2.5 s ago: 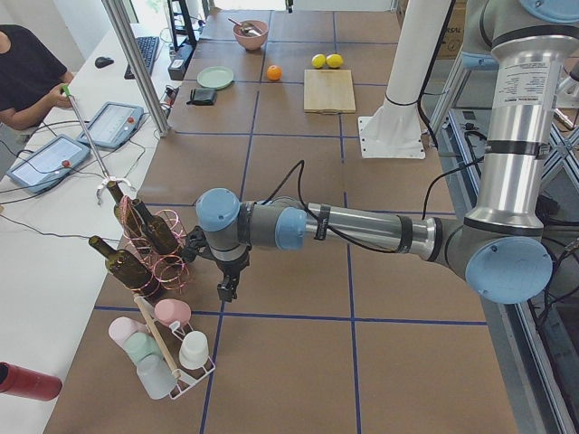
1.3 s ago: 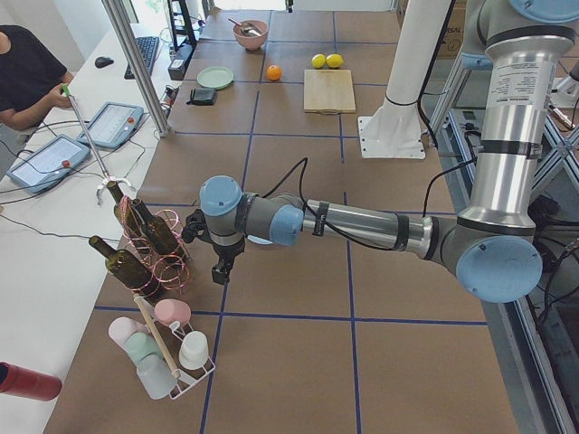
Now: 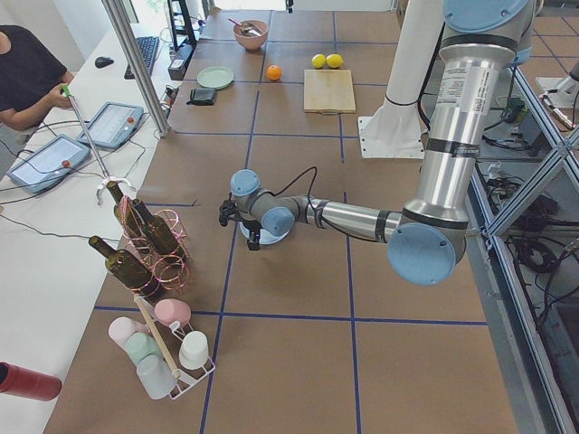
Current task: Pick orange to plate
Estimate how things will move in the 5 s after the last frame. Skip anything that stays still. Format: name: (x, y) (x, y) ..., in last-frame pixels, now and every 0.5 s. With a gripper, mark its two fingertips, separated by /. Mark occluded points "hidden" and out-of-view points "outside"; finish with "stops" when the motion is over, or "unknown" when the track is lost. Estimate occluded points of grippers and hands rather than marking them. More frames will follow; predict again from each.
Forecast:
light blue plate: (265, 227) (265, 227) (266, 219) (268, 184) (271, 148) (275, 138) (280, 133) stops
left gripper: (253, 250)/(254, 244) (255, 249)/(256, 244) (256, 239)/(257, 236) (254, 200)/(255, 196) (253, 160)/(254, 157) (258, 148)/(258, 145) (264, 140)/(265, 138) (267, 137)/(268, 134) stops
right gripper: (289, 13)/(290, 10) (289, 13)/(290, 10) (289, 13)/(290, 10) (289, 12)/(290, 9) (289, 11)/(290, 8) (289, 15)/(289, 12) (288, 19)/(288, 16) (285, 30)/(285, 26) (278, 47)/(279, 43) (272, 64)/(273, 58) (272, 70)/(273, 64)

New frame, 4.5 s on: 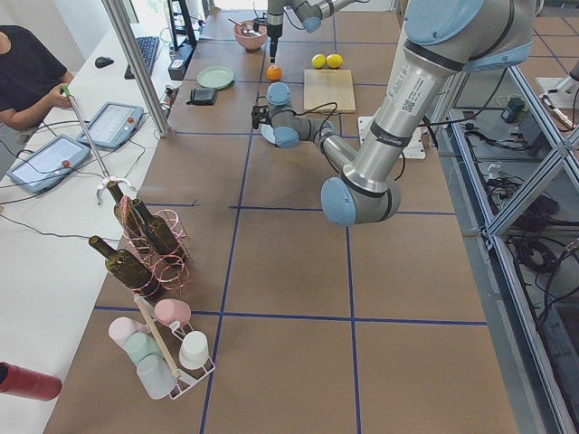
orange: (274, 72) (274, 72) (274, 72) (274, 72) (275, 79) (277, 94) (279, 109) (280, 118) (281, 125) stops
left gripper: (267, 137)/(269, 133) (267, 137)/(269, 133) (267, 137)/(269, 133) (270, 151)/(272, 146) (269, 165)/(271, 160) (263, 179)/(265, 174) (257, 192)/(260, 187) (256, 195)/(259, 191) (256, 195)/(259, 191) (254, 197)/(257, 192) (248, 203)/(251, 198)
right gripper: (272, 63)/(273, 58) (272, 70)/(273, 64) (272, 76)/(273, 69) (273, 76)/(274, 70) (274, 82)/(275, 76) (275, 97)/(277, 90) (277, 112)/(279, 105) (278, 120)/(281, 113) (279, 126)/(282, 118) (279, 120)/(282, 113) (278, 101)/(281, 95)

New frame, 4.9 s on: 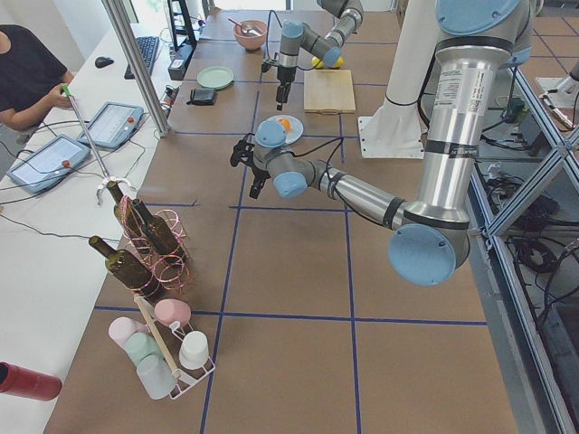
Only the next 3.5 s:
left gripper: (252, 198)/(255, 193) (233, 222)/(237, 218) (229, 247)/(234, 243) (229, 272)/(235, 269) (230, 288)/(237, 285) (232, 292)/(240, 288) (235, 295)/(243, 291) (238, 298)/(246, 294)
right gripper: (279, 110)/(281, 104) (276, 64)/(278, 58) (280, 40)/(281, 36) (285, 22)/(286, 19) (288, 12)/(289, 9) stops

